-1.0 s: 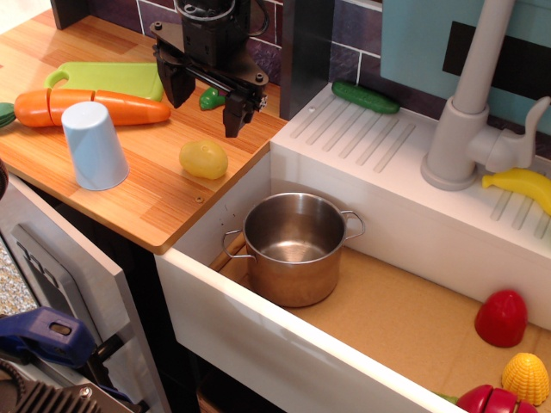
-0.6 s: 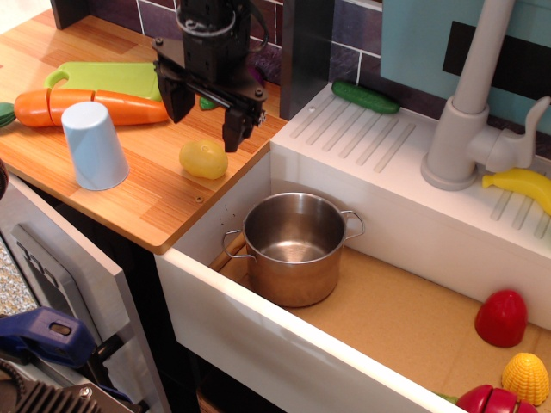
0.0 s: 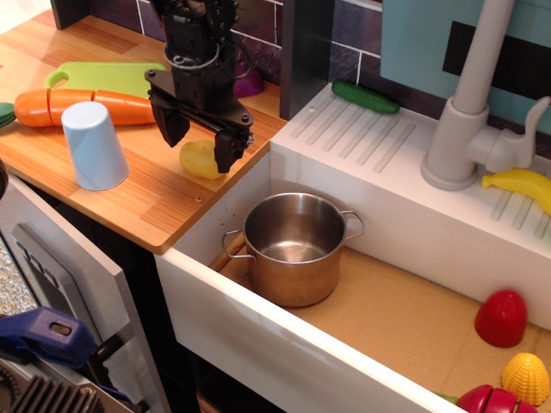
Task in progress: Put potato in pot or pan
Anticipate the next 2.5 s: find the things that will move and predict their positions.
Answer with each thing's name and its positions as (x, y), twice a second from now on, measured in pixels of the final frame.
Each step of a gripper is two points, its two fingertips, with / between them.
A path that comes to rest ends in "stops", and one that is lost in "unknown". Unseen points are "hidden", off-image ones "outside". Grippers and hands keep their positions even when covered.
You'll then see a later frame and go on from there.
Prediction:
yellow potato: (203, 159) (203, 156) (205, 153) (254, 165) (275, 175) (288, 183)
black robot gripper: (172, 145)/(223, 172) (174, 155)/(222, 179) (176, 157)/(225, 177) (222, 167)/(279, 191) (244, 179)/(302, 201) (256, 188)/(314, 208)

